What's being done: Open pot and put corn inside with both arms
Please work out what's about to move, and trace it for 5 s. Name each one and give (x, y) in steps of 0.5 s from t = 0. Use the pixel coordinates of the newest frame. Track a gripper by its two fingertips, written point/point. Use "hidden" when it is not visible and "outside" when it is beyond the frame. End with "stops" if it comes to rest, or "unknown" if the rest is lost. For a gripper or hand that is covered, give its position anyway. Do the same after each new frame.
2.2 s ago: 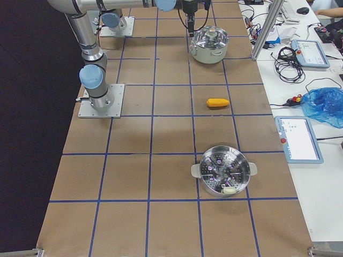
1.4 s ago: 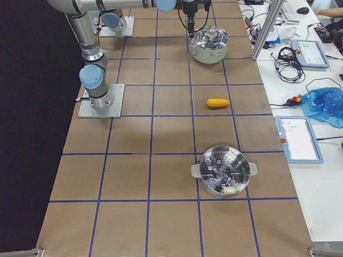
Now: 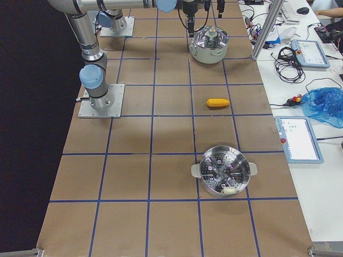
glass pot lid: (211, 36) (211, 36) (211, 36) (211, 36) (211, 36) (211, 34) (211, 30) (209, 23) (207, 15) (205, 14) (204, 23)
robot's left gripper: (219, 13)/(221, 20) (219, 22)/(220, 29) (219, 23)/(219, 31) (215, 26)/(216, 34) (214, 28)/(214, 36) (213, 31)/(213, 36) (213, 26)/(213, 30) (214, 6)/(214, 10) outside/(212, 1) (207, 11)/(208, 14) (207, 16)/(208, 20)
robot's right gripper: (193, 26)/(192, 37) (193, 26)/(192, 37) (193, 26)/(192, 37) (192, 26)/(192, 37) (193, 27)/(192, 38) (193, 27)/(193, 38) (194, 27)/(193, 38) (193, 27)/(193, 38) (193, 27)/(193, 38) (193, 28)/(192, 38) (197, 39)/(196, 50)

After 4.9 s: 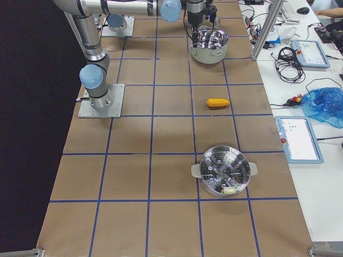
yellow corn cob: (218, 102) (218, 102) (218, 102) (218, 102) (218, 102) (219, 102) (223, 80) (228, 47) (221, 45) (214, 42) (209, 43)
robot's left gripper: (207, 16)/(208, 19) (206, 13)/(208, 19) outside/(201, 3) outside outside stops
robot's right gripper: (195, 34)/(194, 45) (207, 62)/(206, 73) (215, 91)/(216, 103) (215, 99)/(216, 110) (214, 98)/(215, 109) (213, 101)/(213, 108) (222, 84)/(223, 89) (222, 44)/(224, 49) (216, 37)/(217, 41) (207, 41)/(209, 44) (204, 45)/(206, 48)

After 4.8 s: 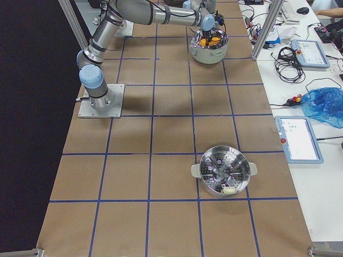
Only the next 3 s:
robot's right gripper: (205, 43)/(207, 47) (205, 42)/(208, 47) (208, 29)/(211, 38) (195, 33)/(197, 43) (188, 35)/(189, 44) (190, 31)/(191, 41) (193, 31)/(193, 41)

